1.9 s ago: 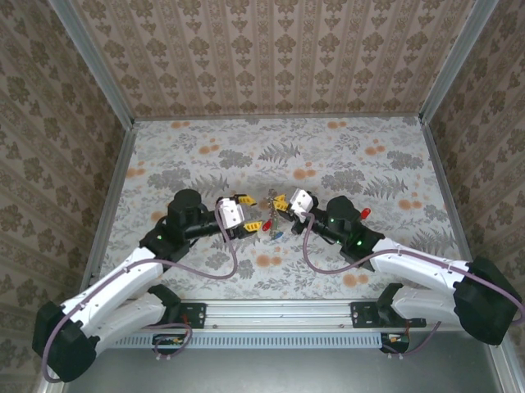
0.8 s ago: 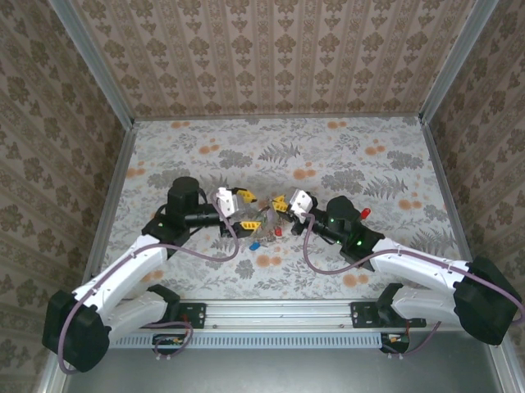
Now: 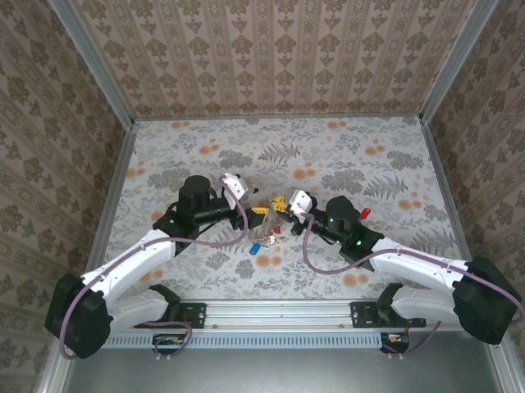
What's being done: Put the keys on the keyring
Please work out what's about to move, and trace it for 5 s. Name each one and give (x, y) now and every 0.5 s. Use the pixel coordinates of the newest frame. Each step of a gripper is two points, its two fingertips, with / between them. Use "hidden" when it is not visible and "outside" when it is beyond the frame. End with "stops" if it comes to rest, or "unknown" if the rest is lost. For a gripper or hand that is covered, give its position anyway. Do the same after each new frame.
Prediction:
robot's left gripper: (258, 191)/(268, 209) (254, 181)/(266, 197) (255, 182)/(267, 197) (258, 185)/(268, 202) (262, 206)/(269, 223) (259, 219)/(260, 229) (258, 211)/(260, 229) (259, 211)/(261, 230) (242, 201)/(246, 218) (254, 212)/(254, 221) (255, 212)/(255, 217)
robot's right gripper: (274, 202)/(274, 201) (274, 202)/(274, 201) (274, 201)/(274, 201) (274, 201)/(275, 200) (273, 200)/(274, 200) (270, 205)/(270, 205) (268, 208)/(269, 208) (267, 212)/(267, 211) (265, 214)/(265, 213) stops

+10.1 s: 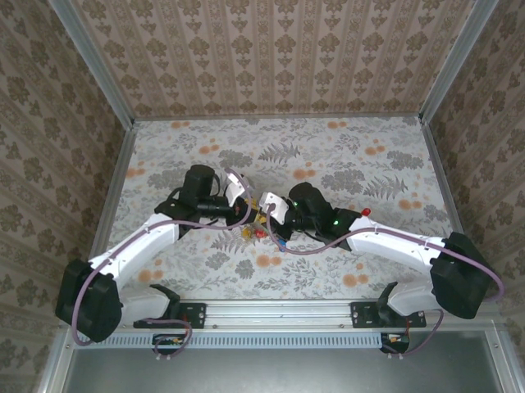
metal keyring with tagged keys: (260, 228) (260, 228) (259, 228) (255, 235) (256, 237) (256, 238) (256, 238) (257, 238) (257, 237) (258, 234) (260, 231)
robot's left gripper: (261, 208)/(262, 211) (258, 206)/(261, 213) (259, 206)/(263, 214) (254, 212)/(253, 222) (260, 230)/(257, 240) (260, 229)/(258, 241) (259, 235)/(257, 242) (259, 240)/(259, 241) (257, 234)/(257, 234) (257, 226)/(257, 226) (258, 214)/(258, 214)
robot's right gripper: (260, 219)/(260, 219) (260, 219)/(260, 219) (260, 224)/(260, 224) (259, 237)/(259, 236) (260, 243)/(260, 243) (260, 243)/(260, 242) (260, 243)/(260, 242) (261, 245)/(261, 244) (261, 239)/(261, 236) (266, 238)/(264, 221) (265, 219)/(273, 200)

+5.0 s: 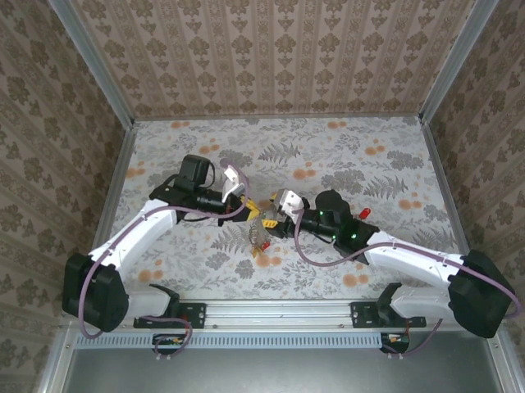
robot's right gripper: (262, 220)/(271, 201) (267, 210)/(271, 202) (271, 215)/(275, 205) (263, 221)/(264, 211) (263, 224)/(264, 213) (264, 226)/(265, 218) (262, 221)/(263, 213) (262, 215)/(262, 215) stops

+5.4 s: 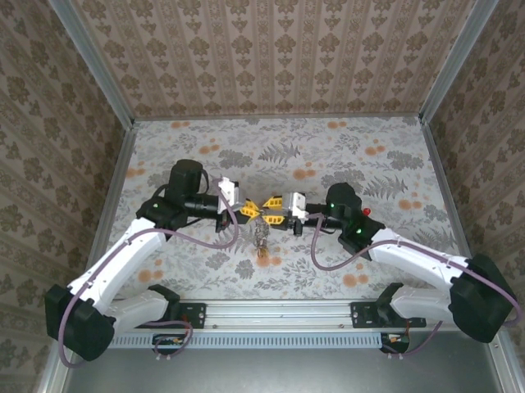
robot's left gripper: (258, 213)/(258, 213) (257, 217)/(257, 217) (258, 216)/(258, 216) (259, 217)/(259, 217) (259, 221)/(259, 221) (255, 208)/(255, 220) (254, 202)/(256, 211) (257, 206)/(258, 213) (258, 214)/(258, 214) stops
robot's right gripper: (262, 216)/(264, 207) (267, 222)/(267, 211) (264, 225)/(264, 214) (264, 224)/(264, 215) (264, 220)/(264, 218) (264, 209)/(265, 208) (263, 207)/(264, 207) (263, 208)/(263, 208) (265, 216)/(265, 210) (265, 219)/(265, 210) (263, 219)/(263, 219)

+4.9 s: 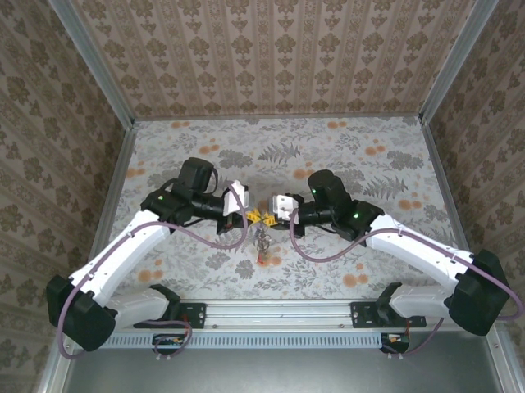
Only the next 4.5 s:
robot's right gripper: (264, 221)/(264, 220) (260, 220)/(260, 219) (259, 219)/(259, 218) (260, 222)/(261, 211) (261, 223)/(261, 216) (259, 218)/(259, 217) (257, 215)/(257, 214) (258, 214)/(258, 213) (266, 218)/(268, 206) (261, 219)/(263, 207)

